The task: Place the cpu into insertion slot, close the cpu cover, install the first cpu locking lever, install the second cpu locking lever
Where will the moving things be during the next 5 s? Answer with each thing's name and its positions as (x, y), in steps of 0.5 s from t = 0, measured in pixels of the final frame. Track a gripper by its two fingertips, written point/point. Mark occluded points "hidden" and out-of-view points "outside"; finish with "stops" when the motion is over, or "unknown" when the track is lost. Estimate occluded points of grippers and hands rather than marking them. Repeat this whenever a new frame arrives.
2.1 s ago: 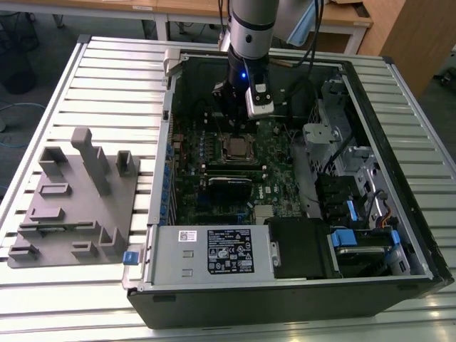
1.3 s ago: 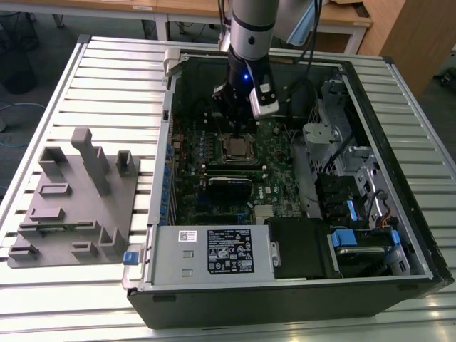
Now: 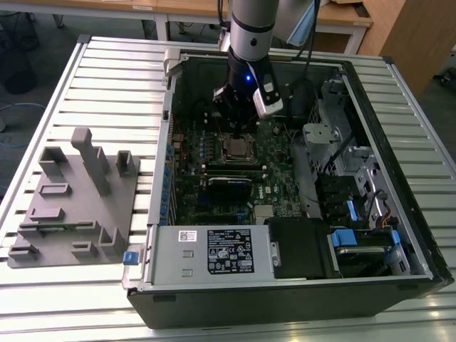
gripper: (227, 139)/(227, 139) (228, 139)/(228, 139) (227, 139)/(227, 139) (227, 139)/(227, 139) (227, 140)/(226, 140) (225, 140)/(225, 140) (221, 141)/(221, 141) (219, 141)/(219, 141) (219, 143)/(218, 143) stops

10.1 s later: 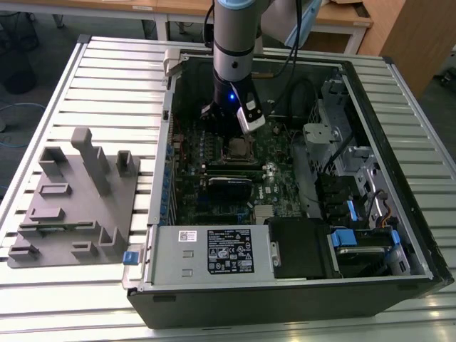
gripper: (215, 150)/(215, 150) (215, 149)/(215, 149) (215, 148)/(215, 148) (215, 145)/(215, 145) (215, 140)/(215, 140) (216, 135)/(216, 135) (216, 135)/(216, 135) (216, 136)/(216, 136) (217, 135)/(217, 135) (219, 136)/(219, 136) (224, 136)/(224, 136)

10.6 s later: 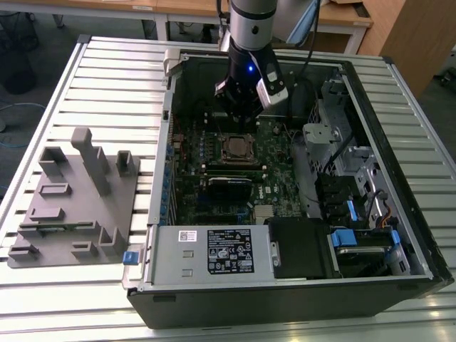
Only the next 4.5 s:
gripper: (230, 134)/(230, 134) (230, 134)/(230, 134) (228, 134)/(228, 134) (225, 134)/(225, 134) (224, 134)/(224, 134) (224, 134)/(224, 134) (223, 134)/(223, 134) (220, 134)/(220, 134) (215, 134)/(215, 134) (209, 134)/(209, 134)

